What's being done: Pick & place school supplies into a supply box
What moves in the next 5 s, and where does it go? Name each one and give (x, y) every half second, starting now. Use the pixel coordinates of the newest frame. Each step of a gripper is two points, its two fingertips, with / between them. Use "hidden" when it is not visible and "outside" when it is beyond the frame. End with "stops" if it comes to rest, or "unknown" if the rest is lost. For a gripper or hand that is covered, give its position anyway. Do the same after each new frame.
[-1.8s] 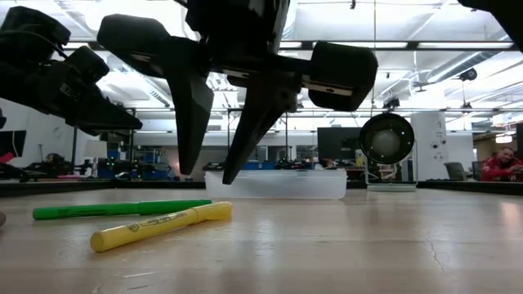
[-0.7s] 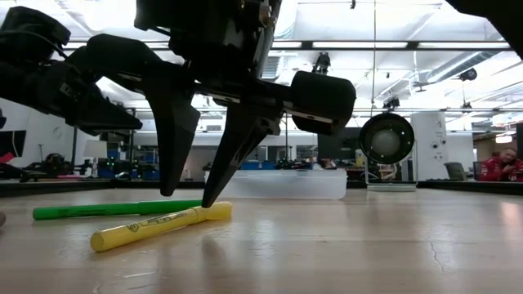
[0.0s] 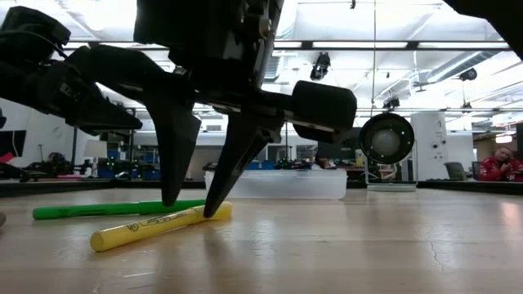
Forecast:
yellow highlighter: (162, 225) (162, 225) (162, 225) (162, 225) (177, 227) (184, 228) (183, 228) (182, 228) (175, 200) (171, 163) (165, 168)
robot's right gripper: (202, 213)/(169, 203) (203, 215)/(170, 205) (198, 227)/(165, 216) (199, 223)/(174, 216) (205, 210)/(179, 205) (209, 216)/(186, 212) (214, 230)/(192, 226) (206, 229)/(202, 228) (200, 203)/(198, 203) (194, 173)/(192, 173) (189, 152)/(189, 152)

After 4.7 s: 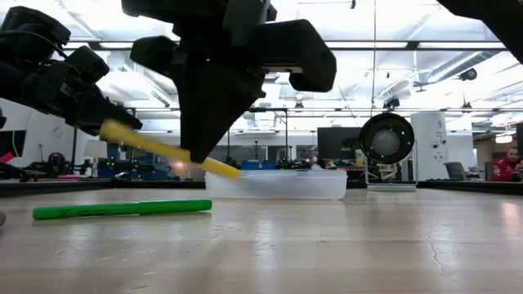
yellow highlighter: (171, 151) (162, 179) (153, 207) (145, 229) stops
green highlighter: (123, 209) (111, 209) (100, 210) (92, 210) stops
robot's right gripper: (191, 158)/(190, 158) (185, 149)/(184, 149) (185, 149)/(185, 149) (181, 145)/(181, 145) (175, 140)/(175, 140) (173, 137)/(172, 136) (180, 139)/(173, 136) (186, 142)/(186, 140) (200, 140)/(201, 145) (194, 143)/(194, 148) (178, 152)/(179, 156)

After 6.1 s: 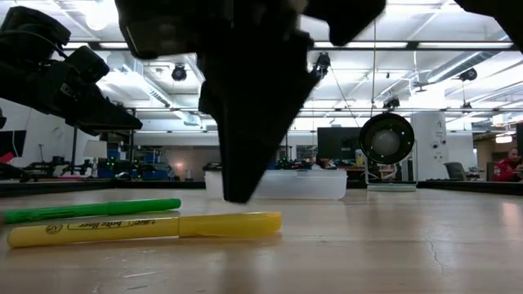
yellow highlighter: (145, 229) (147, 228) (149, 227) (156, 223) (165, 219) (180, 171) (185, 157) (192, 144) (202, 131) (218, 125) (236, 130)
robot's right gripper: (233, 198)/(230, 197) (244, 219)/(236, 214) (247, 242)/(236, 233) (245, 239)/(241, 236) (257, 220)/(254, 219) (243, 177)/(242, 176) (238, 164)/(238, 163) (234, 154)/(233, 152) (246, 134)/(246, 133) (251, 133)/(251, 131) (264, 130)/(264, 129)

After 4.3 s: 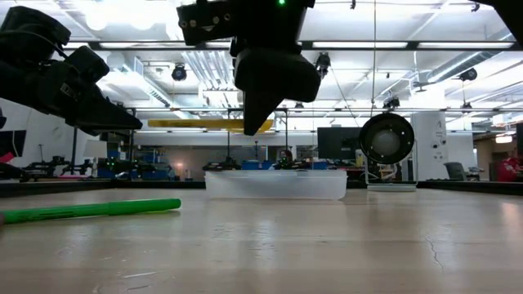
yellow highlighter: (210, 124) (230, 126) (245, 137) (256, 149) (261, 155) (264, 161) (264, 173) stops
robot's right gripper: (248, 132)/(248, 130) (262, 134)/(262, 133) (271, 138)/(271, 137) (281, 155)/(281, 154) (285, 160)/(285, 158) (290, 166)/(290, 161) (286, 164)/(288, 158) (272, 152)/(274, 147) (241, 147)/(242, 143) (234, 145)/(236, 141) (203, 147)/(201, 144)

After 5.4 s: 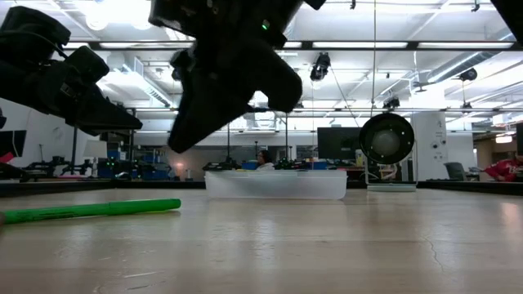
green highlighter: (92, 210) (92, 210) (92, 210) (92, 210) (92, 210) (92, 210) (89, 210) (88, 209) (88, 209) (88, 208) (99, 201)
robot's right gripper: (175, 148)/(172, 144) (152, 162)/(149, 158) (154, 163)/(149, 156) (166, 180)/(159, 173) (156, 183)/(150, 178) (149, 194)/(144, 188) (145, 211)/(140, 205) (146, 218)/(142, 213) (147, 219)/(144, 215) (148, 213)/(145, 210) (156, 203)/(153, 200)

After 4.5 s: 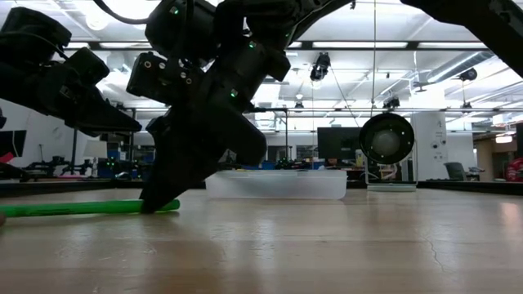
green highlighter: (88, 208) (99, 201) (100, 179) (115, 156) (145, 147) (177, 137) (207, 123) (237, 128) (265, 132) (273, 138) (276, 146)
robot's right gripper: (148, 213)/(145, 210) (156, 203)/(153, 200) (158, 179)/(156, 177) (166, 157)/(163, 155) (191, 147)/(189, 143) (210, 134)/(210, 130) (230, 123)/(231, 117) (255, 126)/(256, 122) (285, 133)/(285, 129) (289, 137)/(290, 133) (293, 141)/(294, 136)

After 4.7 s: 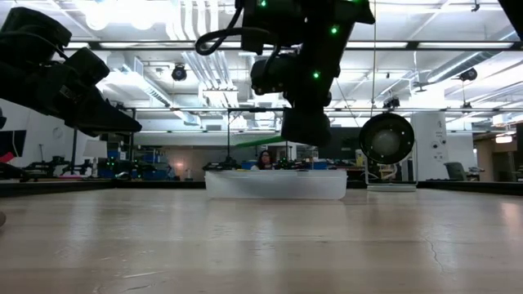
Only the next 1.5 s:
green highlighter: (276, 140) (275, 151) (275, 161) (274, 172)

